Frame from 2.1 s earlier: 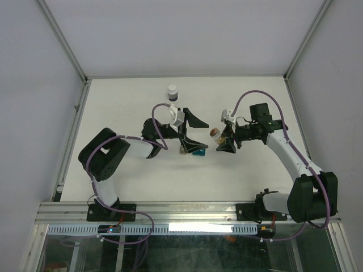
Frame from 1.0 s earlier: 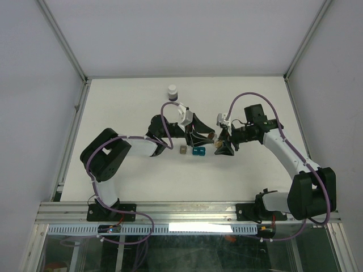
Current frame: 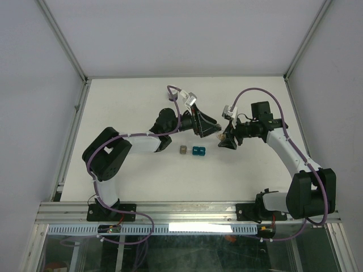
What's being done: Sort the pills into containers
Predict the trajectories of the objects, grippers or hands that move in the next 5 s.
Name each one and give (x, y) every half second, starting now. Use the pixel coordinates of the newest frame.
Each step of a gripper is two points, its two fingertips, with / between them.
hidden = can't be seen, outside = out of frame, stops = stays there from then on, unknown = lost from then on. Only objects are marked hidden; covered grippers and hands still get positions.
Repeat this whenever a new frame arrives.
clear pill bottle: (222, 134) (221, 135) (221, 137) (221, 137) (220, 139) (217, 142) (215, 144) (215, 144) (217, 140) (220, 134) (220, 133)
bottle cap with orange top: (218, 128) (217, 130) (217, 131) (216, 132) (216, 134) (212, 137) (209, 140) (209, 140) (212, 134) (216, 127) (216, 125)
robot's left gripper: (216, 121)/(221, 127) (208, 115)/(216, 125) (196, 114)/(203, 130) (197, 118)/(200, 138) (200, 127)/(200, 147) (206, 130)/(204, 149) (210, 133)/(209, 146) (212, 138)/(211, 145) (212, 132)/(213, 138) (213, 126)/(218, 128) (212, 125)/(218, 124)
robot's right gripper: (218, 144)/(221, 136) (219, 146)/(221, 138) (219, 147)/(220, 139) (218, 149)/(220, 140) (218, 150)/(219, 141) (215, 153)/(215, 144) (214, 156)/(214, 146) (214, 156)/(214, 147) (215, 151)/(216, 142) (216, 144)/(219, 135) (217, 142)/(219, 133)

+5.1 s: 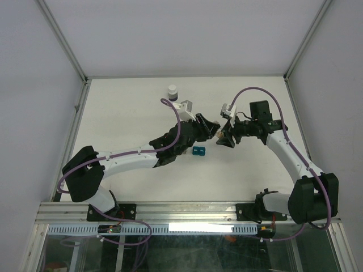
clear pill bottle: (220, 133) (220, 133) (220, 134) (219, 135) (219, 140) (218, 142) (218, 142) (218, 142) (219, 140) (223, 129) (229, 109)
bottle cap with orange top: (216, 125) (216, 125) (215, 127) (214, 129) (213, 134) (213, 136) (213, 136) (211, 135) (200, 133) hidden (157, 137)
robot's left gripper: (212, 125)/(218, 124) (213, 126)/(218, 125) (208, 128)/(220, 126) (198, 134)/(212, 141) (201, 129)/(204, 148) (211, 128)/(212, 144) (215, 132)/(215, 142) (215, 135)/(215, 141) (191, 130)/(195, 132) (152, 135)/(158, 131) (144, 136)/(156, 126)
robot's right gripper: (216, 142)/(219, 133) (216, 142)/(219, 133) (216, 144)/(218, 135) (216, 145)/(218, 137) (216, 152)/(216, 142) (216, 153)/(216, 144) (215, 153)/(215, 144) (215, 153)/(215, 144) (216, 152)/(216, 143) (218, 140)/(221, 131) (211, 124)/(213, 113)

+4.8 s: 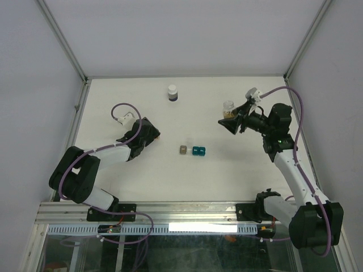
clear pill bottle: (229, 110) (229, 109) (214, 134) (212, 143) (206, 145) (204, 146) (202, 147) (200, 147) stops
robot's left gripper: (146, 139)/(157, 130) (152, 133)/(164, 127) (167, 137)/(177, 138) (175, 138)/(178, 137) (175, 142)/(178, 141) (156, 133)/(170, 136) (148, 131)/(164, 132) (147, 132)/(163, 133) stops
robot's right gripper: (219, 120)/(224, 113) (215, 121)/(217, 109) (208, 134)/(210, 123) (207, 155)/(208, 145) (207, 155)/(209, 146) (206, 155)/(207, 146) stops

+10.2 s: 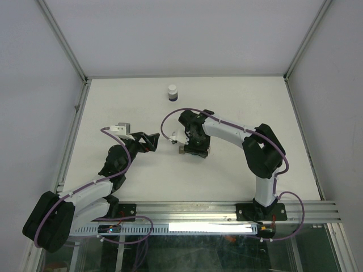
clear pill bottle: (199, 148) (199, 148) (202, 142) (210, 129) (217, 128) (218, 129) (218, 130) (218, 130) (218, 131) (217, 136) (211, 144)
bottle cap with orange top: (153, 140) (153, 140) (153, 140) (153, 140) hidden hidden (154, 139) (154, 139) (159, 137) (179, 134) (194, 136)
robot's left gripper: (142, 132)/(158, 133) (142, 132)/(158, 133) (141, 132)/(157, 133) (150, 134)/(166, 132) (148, 136)/(162, 133) (150, 139)/(160, 138) (150, 138)/(158, 138) (150, 137)/(159, 137) (154, 138)/(161, 138) (182, 130)/(186, 131) (195, 132)/(197, 134)
robot's right gripper: (205, 156)/(206, 147) (205, 156)/(206, 147) (203, 155)/(205, 146) (203, 138)/(205, 128) (210, 140)/(212, 130) (210, 141)/(211, 131) (210, 141)/(211, 132) (210, 141)/(210, 132) (210, 142)/(211, 132) (210, 146)/(212, 136) (209, 157)/(210, 146)

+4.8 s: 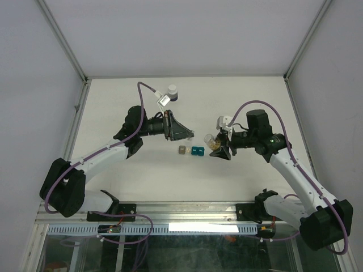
clear pill bottle: (213, 142) (208, 148) (208, 149) (208, 149) (209, 150) (210, 151) (209, 153) (208, 151) stops
bottle cap with orange top: (191, 135) (200, 137) (202, 142) (202, 144) (204, 145) (205, 146) (204, 147) (203, 146) stops
robot's left gripper: (192, 132)/(194, 134) (199, 135)/(201, 136) (202, 139)/(204, 141) (203, 142)/(205, 144) (204, 142)/(207, 144) (205, 143)/(208, 146) (207, 145)/(206, 153) (204, 132)/(204, 153) (194, 133)/(198, 153) (191, 140)/(200, 147) (196, 136)/(204, 142)
robot's right gripper: (210, 154)/(211, 143) (208, 159)/(208, 149) (208, 159)/(209, 149) (208, 160)/(209, 150) (208, 160)/(210, 150) (209, 161)/(210, 152) (209, 165)/(209, 155) (207, 162)/(207, 152) stops

